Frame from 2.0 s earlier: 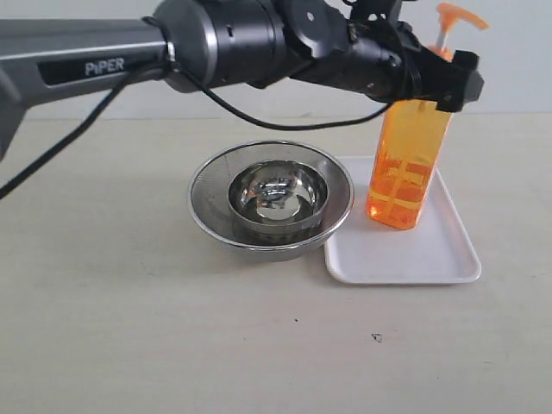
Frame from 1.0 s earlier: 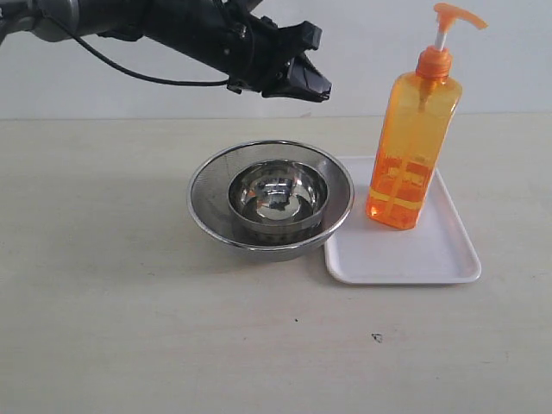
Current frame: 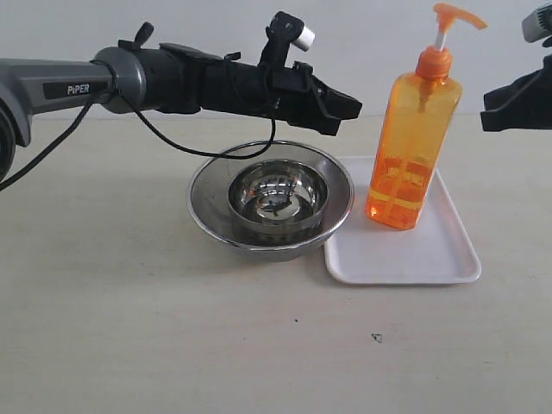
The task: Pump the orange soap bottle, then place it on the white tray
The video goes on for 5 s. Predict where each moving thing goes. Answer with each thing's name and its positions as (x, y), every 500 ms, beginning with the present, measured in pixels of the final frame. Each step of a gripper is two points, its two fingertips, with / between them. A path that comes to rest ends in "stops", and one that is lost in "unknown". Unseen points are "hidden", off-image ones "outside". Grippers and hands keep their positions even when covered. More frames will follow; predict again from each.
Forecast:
robot's left gripper: (358, 105)/(360, 106) (366, 106)/(367, 108) (390, 116)/(392, 118) (391, 130)/(393, 132) (395, 134)/(396, 136) (394, 134)/(396, 136) (336, 88)/(337, 90) (299, 88)/(300, 90) (251, 119)/(253, 121) stops
robot's right gripper: (488, 99)/(488, 99) (474, 98)/(474, 98) (459, 101)/(459, 101) (457, 100)/(457, 100) (456, 100)/(456, 100) (457, 100)/(457, 100) (492, 76)/(492, 76) (541, 119)/(541, 119) (547, 132)/(547, 132) outside outside

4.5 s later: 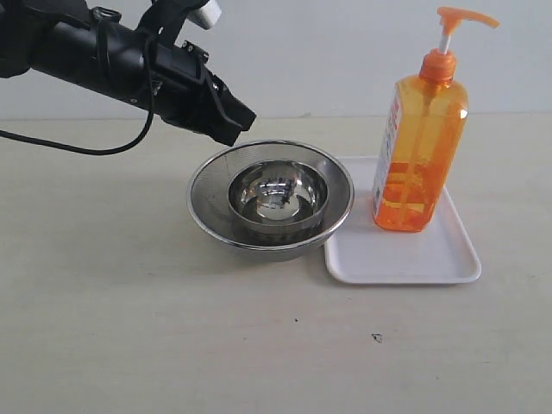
robot's left gripper: (250, 117)/(253, 119) (250, 117)/(253, 119) (250, 117)/(253, 119) (250, 117)/(253, 119) (250, 117)/(253, 119) (250, 117)/(253, 119) (250, 117)/(253, 119) (250, 117)/(253, 119) outside outside outside

